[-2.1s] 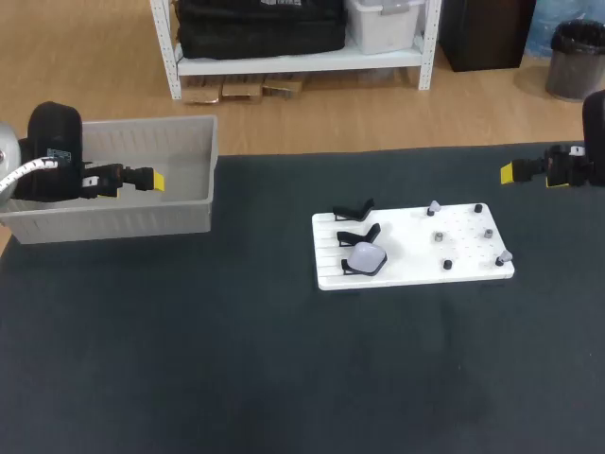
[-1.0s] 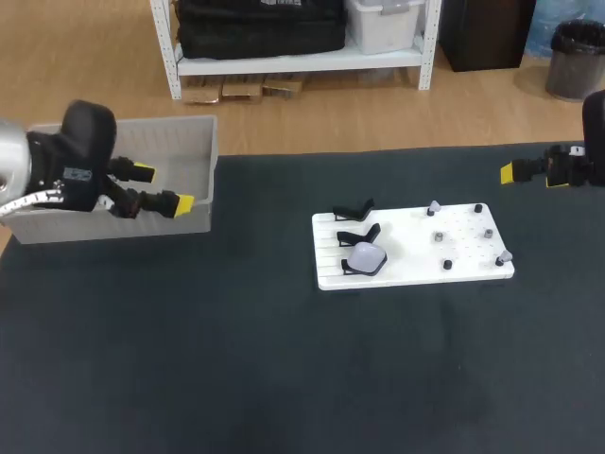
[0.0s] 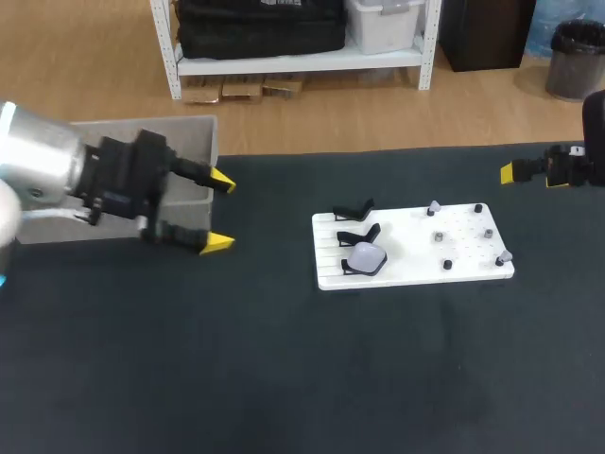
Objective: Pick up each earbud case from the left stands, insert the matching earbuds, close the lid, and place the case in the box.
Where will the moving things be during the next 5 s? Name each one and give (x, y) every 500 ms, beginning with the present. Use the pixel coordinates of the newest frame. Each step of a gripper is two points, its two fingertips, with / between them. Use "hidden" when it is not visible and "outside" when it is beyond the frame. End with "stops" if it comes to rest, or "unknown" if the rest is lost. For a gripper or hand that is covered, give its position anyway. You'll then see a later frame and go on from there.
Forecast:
robot's left gripper: (231, 188)/(229, 239) (290, 224)/(295, 273) (309, 228)/(315, 275) (309, 229)/(315, 276) (317, 231)/(324, 276) (332, 237)/(340, 276) (345, 245)/(350, 270) (353, 246)/(358, 270) (363, 250)/(367, 272) (364, 255)/(367, 270) (364, 254)/(366, 264)

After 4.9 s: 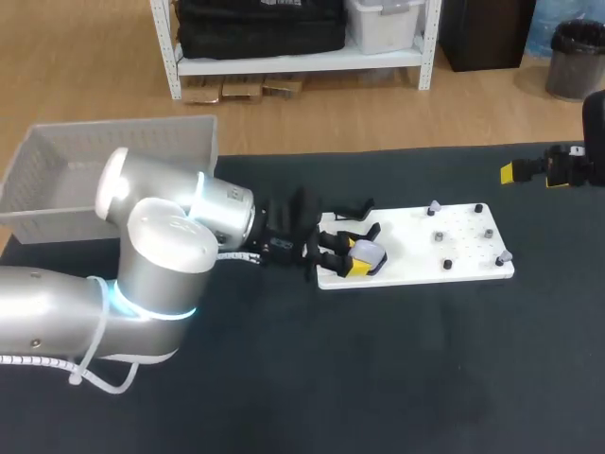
lavender earbud case: (366, 254) (352, 229) (372, 215) (393, 201) (395, 204) (394, 204) (384, 199) (378, 193) stops
robot's left gripper: (365, 257)/(367, 267) (352, 231)/(353, 242) (367, 202)/(370, 213) (393, 203)/(395, 215) (396, 205)/(397, 216) (397, 212)/(398, 224) (386, 205)/(388, 216) (379, 199)/(381, 211) stops
robot's right gripper: (505, 180)/(547, 183) (505, 180)/(547, 183) (450, 215)/(493, 212) (413, 228)/(454, 224) (407, 217)/(448, 213) (419, 200)/(460, 196) (472, 226)/(515, 212) (501, 251)/(550, 237) (497, 257)/(548, 243) (488, 263)/(538, 240) (500, 264)/(521, 253)

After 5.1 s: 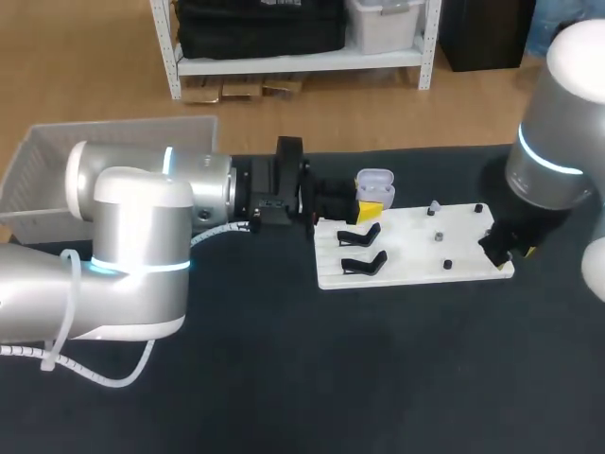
lavender earbud: hidden hidden hidden hidden hidden hidden (489, 225) (470, 215) (446, 203) (423, 191) (404, 181)
robot's right gripper: (499, 266)/(521, 254) (500, 266)/(519, 257) (503, 264)/(520, 257) (507, 264)/(516, 260) (518, 241)/(527, 236) (507, 213)/(516, 207) (493, 218)/(504, 214) (466, 226)/(478, 226) (449, 217)/(460, 220) (429, 194)/(438, 199) (413, 181)/(421, 187)

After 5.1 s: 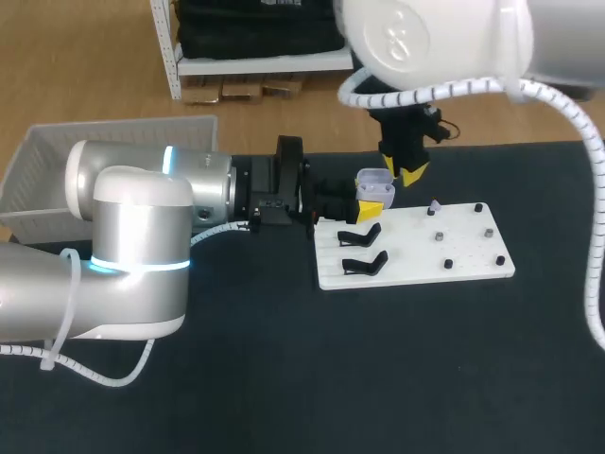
lavender earbud: (401, 179) (378, 182) (376, 184) (379, 185) stops
robot's right gripper: (404, 179)/(412, 185) (381, 180)/(388, 185) (379, 185)/(386, 190) (383, 186)/(389, 191) (384, 188)/(390, 194) (385, 190)/(390, 195) (383, 191)/(389, 196) (380, 189)/(391, 198) (373, 166)/(395, 181) (379, 150)/(443, 174) (390, 154)/(459, 169)

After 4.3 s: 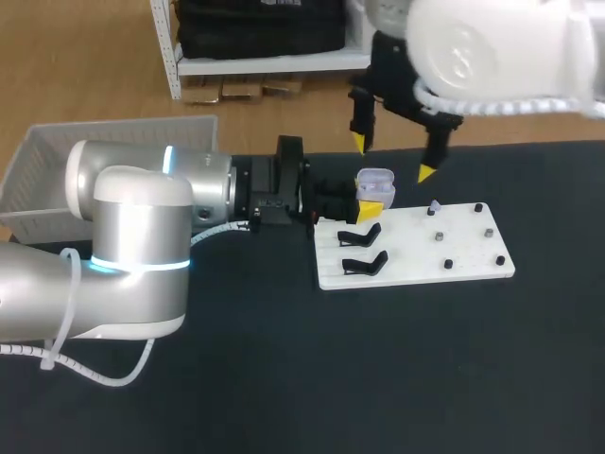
robot's right gripper: (372, 155)/(423, 179) (388, 156)/(457, 171) (389, 153)/(458, 168) (416, 132)/(479, 147) (418, 169)/(472, 186) (415, 173)/(469, 190) (417, 190)/(468, 205) (418, 206)/(460, 216) (422, 210)/(448, 217) (422, 212)/(443, 218) (425, 213)/(441, 217)

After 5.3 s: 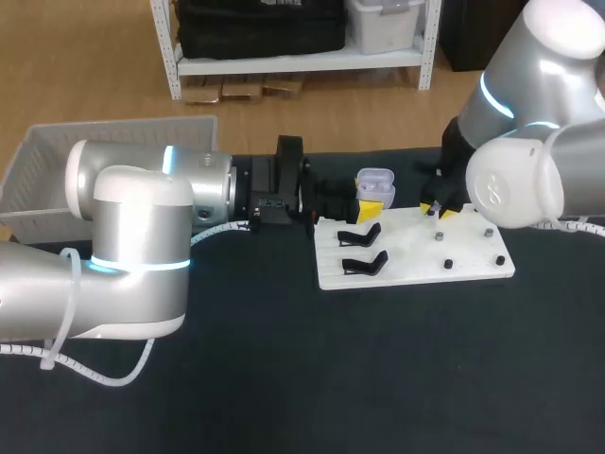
lavender earbud: (434, 206) (435, 207) (436, 207) (441, 192) (446, 157) (446, 137) (416, 144) (392, 172) (382, 184) (377, 182) (372, 181)
robot's right gripper: (427, 214)/(440, 218) (428, 212)/(441, 216) (430, 213)/(439, 216) (435, 200)/(444, 201) (443, 162)/(452, 161) (437, 141)/(447, 140) (419, 148)/(429, 146) (385, 181)/(395, 177) (376, 191)/(384, 187) (368, 188)/(377, 183) (368, 187)/(376, 182)

